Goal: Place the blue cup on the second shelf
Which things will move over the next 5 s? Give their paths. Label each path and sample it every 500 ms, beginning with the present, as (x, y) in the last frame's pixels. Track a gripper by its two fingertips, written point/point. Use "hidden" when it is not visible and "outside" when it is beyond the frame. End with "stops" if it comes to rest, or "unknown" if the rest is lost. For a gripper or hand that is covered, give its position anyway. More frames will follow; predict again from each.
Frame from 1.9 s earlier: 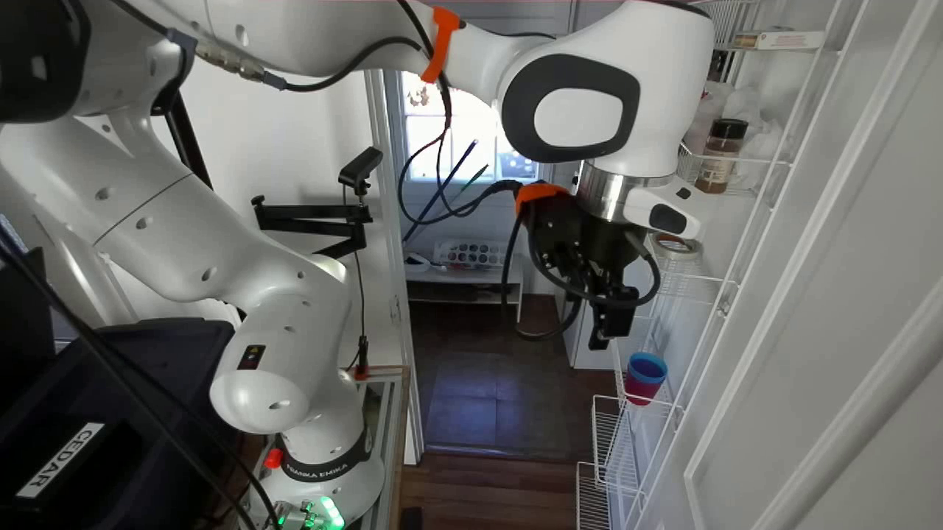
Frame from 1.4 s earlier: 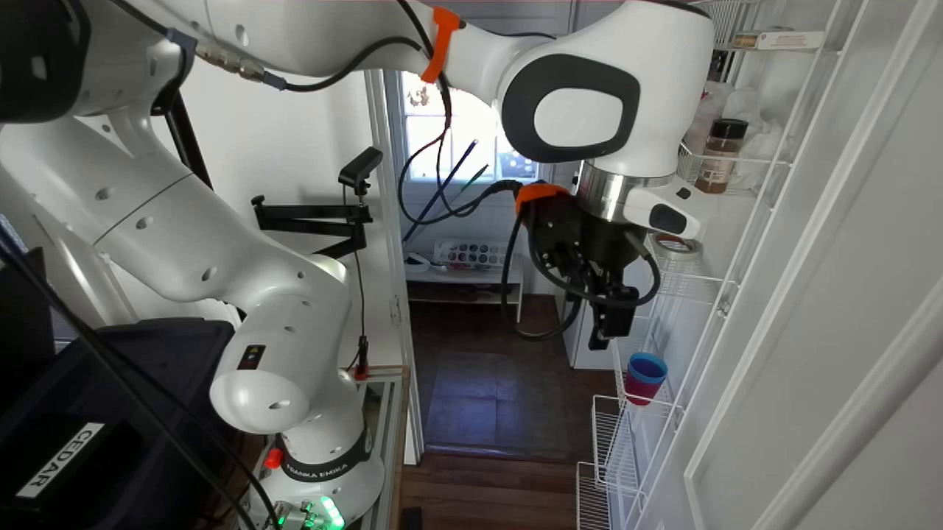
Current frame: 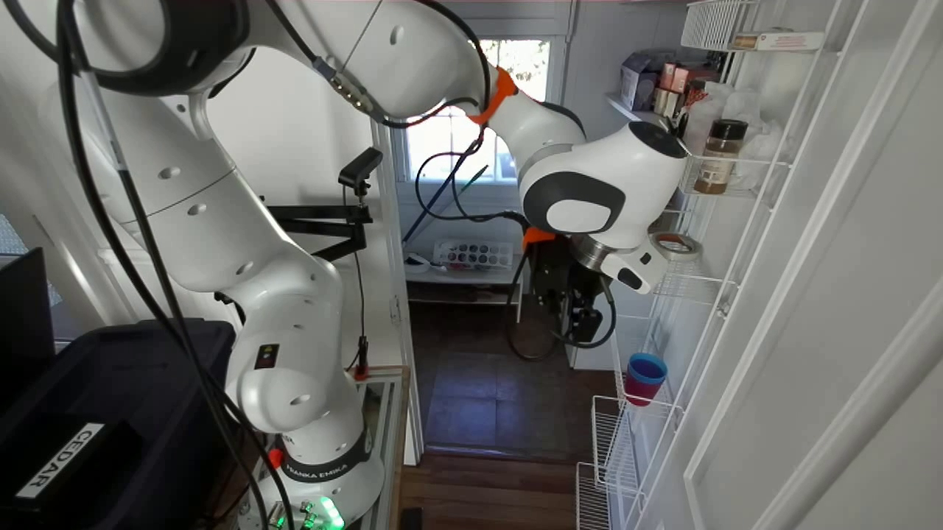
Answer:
gripper: (568, 342)/(558, 301) (583, 364)/(583, 321) (603, 367)/(604, 324) (619, 373)/(618, 331) (635, 384)/(633, 345) (642, 382)/(641, 362) (643, 398)/(640, 365) (648, 389)/(647, 378) (650, 387)/(650, 387) (659, 381)/(659, 380) (656, 363)/(656, 362)

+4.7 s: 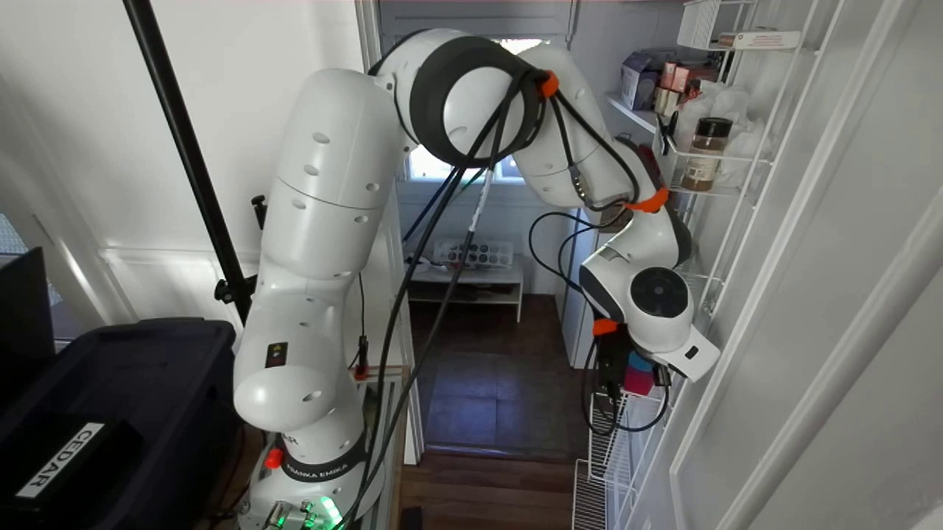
blue cup: (642, 362) (648, 368) hidden hidden hidden hidden (660, 293) hidden hidden (691, 246) (687, 260)
gripper: (656, 366)/(656, 365) (659, 371)/(659, 370) (673, 372)/(673, 371) (678, 380)/(678, 379) (669, 370)/(669, 369) (704, 371)/(704, 370) (698, 313)/(698, 312) (691, 267)/(691, 266) (697, 246)/(696, 245) (717, 246)/(717, 245) (711, 260)/(711, 259)

